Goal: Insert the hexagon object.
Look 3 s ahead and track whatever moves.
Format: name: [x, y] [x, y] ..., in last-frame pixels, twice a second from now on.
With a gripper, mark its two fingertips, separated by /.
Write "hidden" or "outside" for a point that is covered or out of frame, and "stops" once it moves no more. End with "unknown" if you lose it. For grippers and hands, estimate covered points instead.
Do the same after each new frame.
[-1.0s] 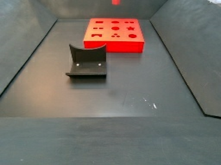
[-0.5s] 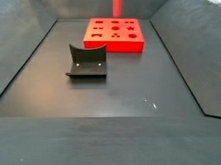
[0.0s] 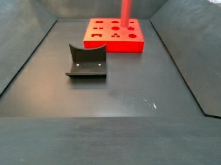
red hexagonal peg: [126, 11] [131, 14] [135, 17] [134, 19] [135, 20] [135, 21] [136, 22]
robot gripper: outside outside [132, 1]/[143, 2] [131, 5]/[142, 5] [131, 9]/[142, 9] [131, 12]/[142, 13] [131, 15]/[142, 15]

